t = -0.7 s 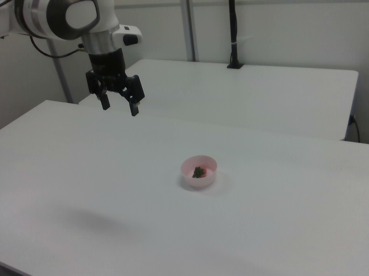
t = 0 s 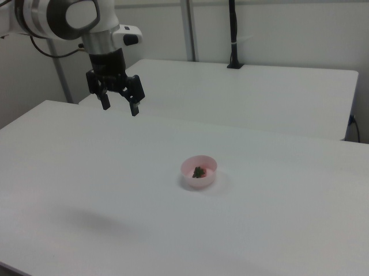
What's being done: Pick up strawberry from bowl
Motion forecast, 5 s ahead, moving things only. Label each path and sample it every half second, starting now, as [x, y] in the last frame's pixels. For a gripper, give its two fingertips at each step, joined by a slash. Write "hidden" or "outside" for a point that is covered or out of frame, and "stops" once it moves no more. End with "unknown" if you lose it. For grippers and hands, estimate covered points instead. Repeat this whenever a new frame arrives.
gripper: [136, 114]/[110, 109] [136, 114]/[110, 109] [145, 116]/[117, 112] [183, 123]/[155, 119] [204, 150]/[185, 141] [208, 168]/[196, 161] [212, 175]/[198, 166] [211, 178]/[197, 170] [206, 181]/[198, 177] [206, 180]/[200, 177] [210, 179]/[203, 176]

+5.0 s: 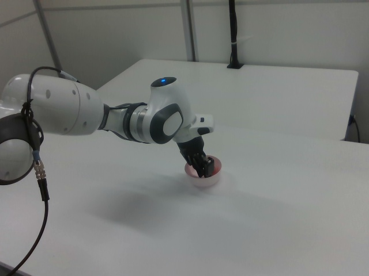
strawberry: [206, 172] [208, 174] [209, 176] [211, 173] [205, 174] [192, 181] [183, 190] [201, 209] [219, 227] [221, 229] [222, 229]
pink bowl: [203, 171] [207, 173] [212, 176] stops
gripper: [210, 179]/[204, 176] [216, 179]/[203, 171] [219, 178]/[210, 173] [223, 177]/[216, 172] [224, 164]/[217, 159] [199, 169]/[190, 166] [196, 192]/[185, 190] [224, 210]/[212, 208] [235, 221]/[215, 216] [217, 176]/[192, 168] [149, 126]/[131, 116]

